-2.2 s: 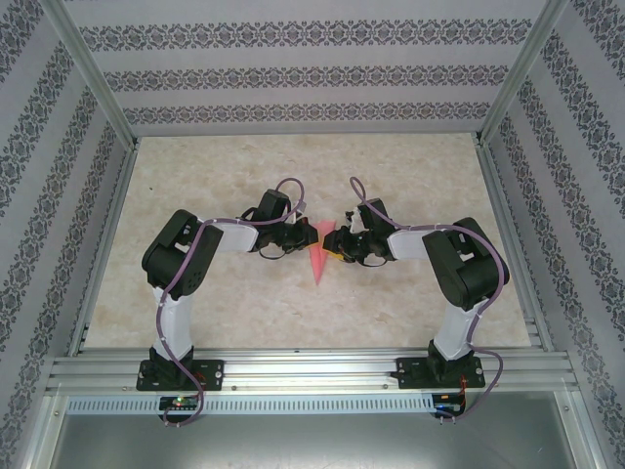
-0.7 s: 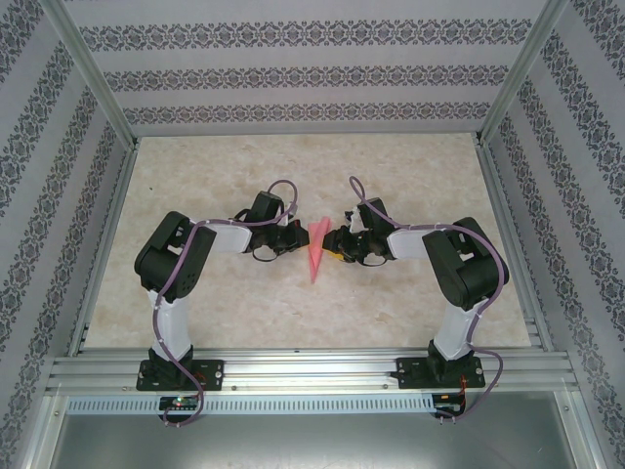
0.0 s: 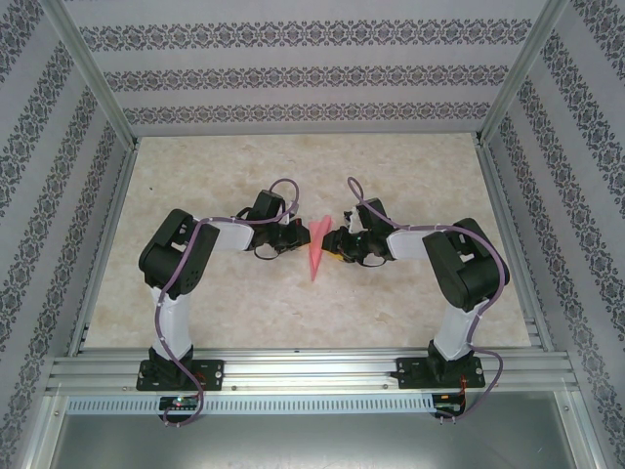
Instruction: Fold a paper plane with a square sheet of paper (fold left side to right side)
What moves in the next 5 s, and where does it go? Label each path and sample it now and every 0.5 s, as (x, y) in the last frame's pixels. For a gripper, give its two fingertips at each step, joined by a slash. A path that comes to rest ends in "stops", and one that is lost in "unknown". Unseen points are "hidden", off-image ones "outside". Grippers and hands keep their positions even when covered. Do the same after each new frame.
robot's left gripper: (310, 241)/(310, 241) (310, 241)/(311, 240) (311, 240)/(311, 240) (311, 240)/(311, 240) (311, 239)/(312, 239) (306, 232)/(310, 231) (286, 228)/(290, 226) (315, 263)/(317, 263) (318, 267)/(320, 266) stops

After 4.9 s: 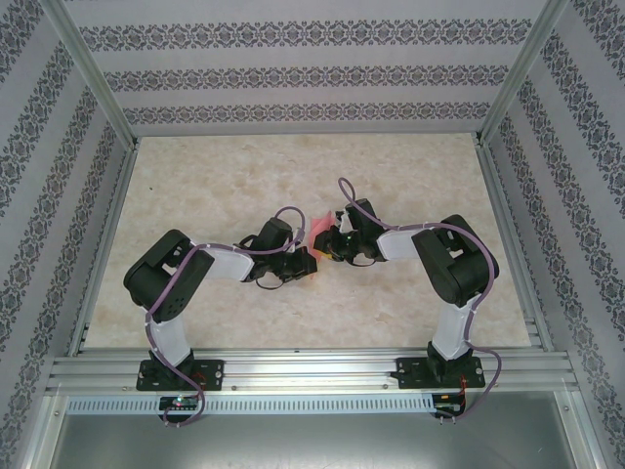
robot's right gripper: (313, 248)/(318, 252) (313, 248)/(318, 252) (317, 247)/(320, 249) (313, 250)/(316, 252) (317, 250)/(320, 252) (317, 247)/(321, 248) (325, 233)/(329, 234) (331, 222)/(335, 223) (333, 220)/(337, 222) (333, 217)/(340, 220) (339, 217)/(345, 219)

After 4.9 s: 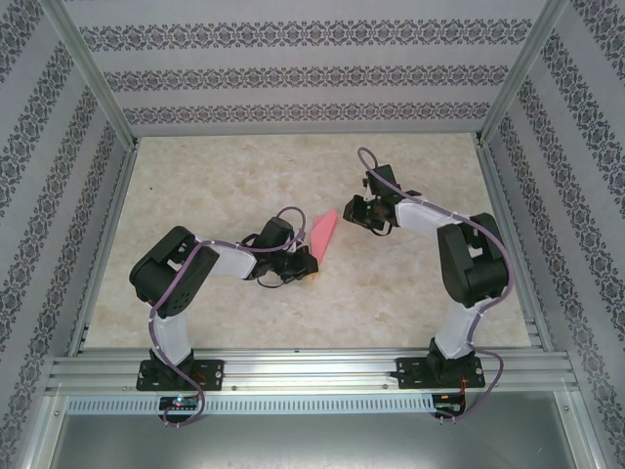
robot's left gripper: (318, 272)/(318, 271) (318, 272)/(318, 272) (317, 270)/(317, 270) (322, 249)/(322, 249) (321, 256)/(321, 255) (319, 258)/(320, 258) (316, 268)/(316, 268) (312, 282)/(313, 282) (308, 276)/(309, 276) (273, 240)/(285, 239) (262, 244)/(280, 241)
robot's right gripper: (345, 216)/(352, 219) (316, 230)/(321, 232) (319, 233)/(324, 235) (320, 234)/(324, 235) (320, 234)/(324, 235) (320, 234)/(324, 235) (320, 234)/(324, 235) (320, 234)/(324, 235) (323, 228)/(332, 231) (317, 226)/(336, 230) (325, 247)/(330, 248)

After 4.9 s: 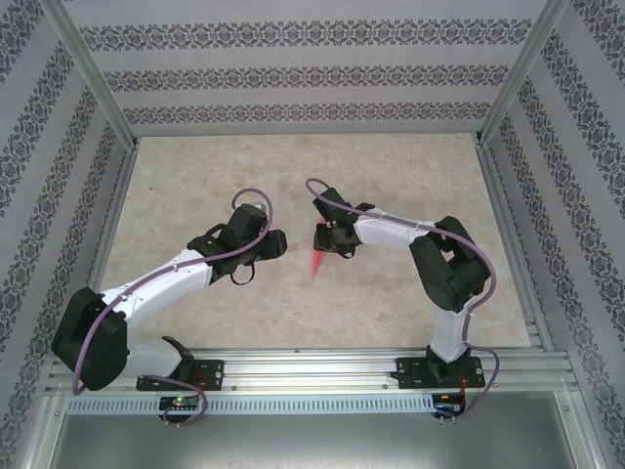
pink paper plane: (322, 239) (334, 236) (339, 238) (339, 238) (339, 238) (339, 238) (339, 237) (340, 231) (340, 226) (340, 223) (341, 219)
robot's left gripper: (263, 244)/(281, 241) (260, 246)/(278, 242) (258, 246)/(279, 242) (246, 244)/(279, 238) (245, 245)/(279, 239) (244, 245)/(277, 239) stops
robot's right gripper: (320, 246)/(331, 247) (344, 242)/(344, 242) (363, 240)/(375, 243) (326, 246)/(348, 242) (327, 254)/(347, 249) (326, 255)/(342, 250) (335, 252)/(343, 250) (340, 248)/(341, 248) (340, 226)/(340, 226) (340, 229)/(345, 229) (337, 231)/(345, 231)

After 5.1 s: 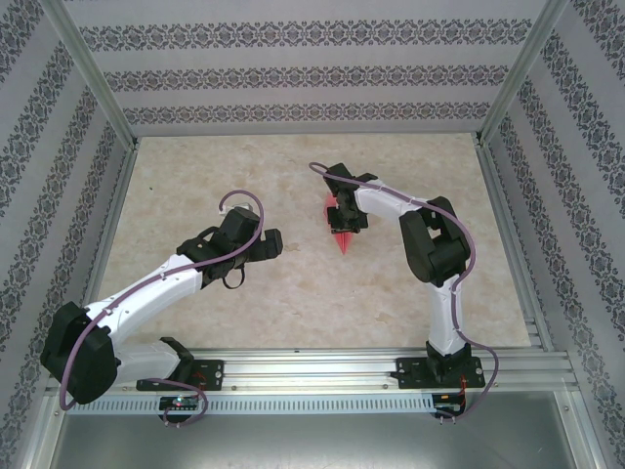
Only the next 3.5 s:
robot's left gripper: (239, 246)/(273, 240) (238, 242)/(273, 236) (188, 216)/(222, 201) (146, 224)/(183, 209) (163, 231)/(198, 225) (178, 220)/(213, 218) (181, 213)/(215, 212) (182, 213)/(216, 212)
robot's right gripper: (337, 231)/(345, 231) (338, 222)/(351, 221) (384, 191)/(415, 192) (434, 216)/(470, 227) (420, 210)/(455, 216) (415, 207)/(448, 210) stops

